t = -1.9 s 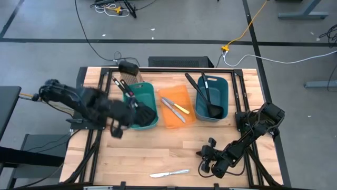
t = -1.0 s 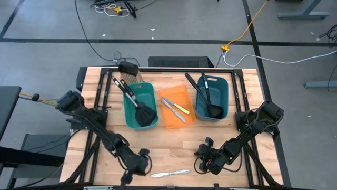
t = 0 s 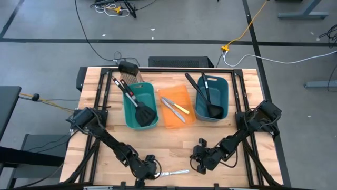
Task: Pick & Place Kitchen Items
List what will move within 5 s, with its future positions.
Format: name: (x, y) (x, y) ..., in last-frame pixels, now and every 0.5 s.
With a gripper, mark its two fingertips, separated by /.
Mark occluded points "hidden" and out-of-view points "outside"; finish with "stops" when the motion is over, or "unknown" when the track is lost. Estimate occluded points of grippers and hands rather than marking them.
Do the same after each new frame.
robot's left gripper: (154, 180)/(154, 180) (158, 174)/(158, 174) (156, 174)/(156, 174) (154, 169)/(154, 169) (154, 167)/(154, 167) (154, 166)/(154, 166) (154, 166)/(154, 166) (155, 167)/(155, 167) (156, 166)/(156, 166) (152, 165)/(152, 165) (153, 166)/(153, 166)
robot's right gripper: (190, 158)/(190, 158) (190, 160)/(190, 160) (190, 162)/(190, 162) (191, 162)/(191, 162) (190, 174)/(189, 170) (187, 179)/(187, 171) (186, 177)/(186, 170) stops

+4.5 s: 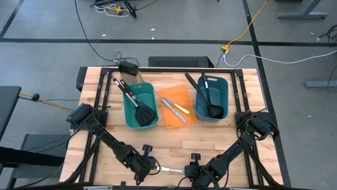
silver butter knife: (173, 170) (173, 170) (173, 170) (172, 170) (172, 170) (173, 167) (174, 158) (172, 141) (171, 123) (170, 107) (170, 98)
robot's left gripper: (152, 165)/(152, 165) (153, 166)/(153, 166) (153, 166)/(153, 166) (153, 166)/(153, 166) (153, 165)/(153, 165) (155, 163)/(154, 164) (154, 159)/(154, 160) (151, 161)/(151, 161) (158, 161)/(158, 161) (154, 147)/(154, 147) (141, 123)/(141, 123)
robot's right gripper: (187, 175)/(187, 170) (187, 175)/(187, 170) (186, 175)/(187, 169) (186, 174)/(187, 169) (188, 171)/(188, 168) (189, 169)/(189, 165) (192, 164)/(192, 160) (195, 150)/(195, 147) (187, 131)/(187, 127) (184, 116)/(185, 112) (185, 107)/(186, 104)

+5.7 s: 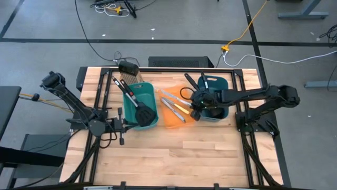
silver butter knife: (174, 97) (176, 99) (177, 101) (173, 104) stops
robot's left gripper: (139, 125)/(139, 125) (139, 125)/(139, 125) (139, 125)/(139, 125) (139, 126)/(139, 126) (139, 126)/(139, 126) (139, 127)/(139, 127) (139, 125)/(139, 125) (132, 98)/(132, 98) (104, 82)/(104, 82) (106, 92)/(106, 92) (111, 97)/(111, 97)
robot's right gripper: (190, 107)/(191, 105) (196, 104)/(197, 102) (189, 107)/(190, 105) (182, 109)/(184, 107) (181, 112)/(182, 110) (181, 112)/(183, 109) (182, 104)/(185, 99) (197, 92)/(197, 92) (231, 89)/(231, 89) (244, 92)/(244, 92) (233, 97)/(233, 97)

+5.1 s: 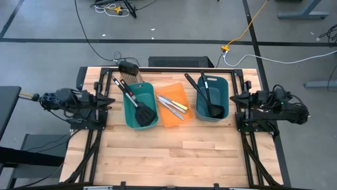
robot's left gripper: (115, 100)/(115, 100) (125, 104)/(125, 104) (126, 103)/(126, 103) (128, 103)/(128, 103) (130, 105)/(130, 105) stops
robot's right gripper: (230, 98)/(230, 98) (221, 101)/(221, 101) (218, 100)/(218, 100) (215, 100)/(215, 100) stops

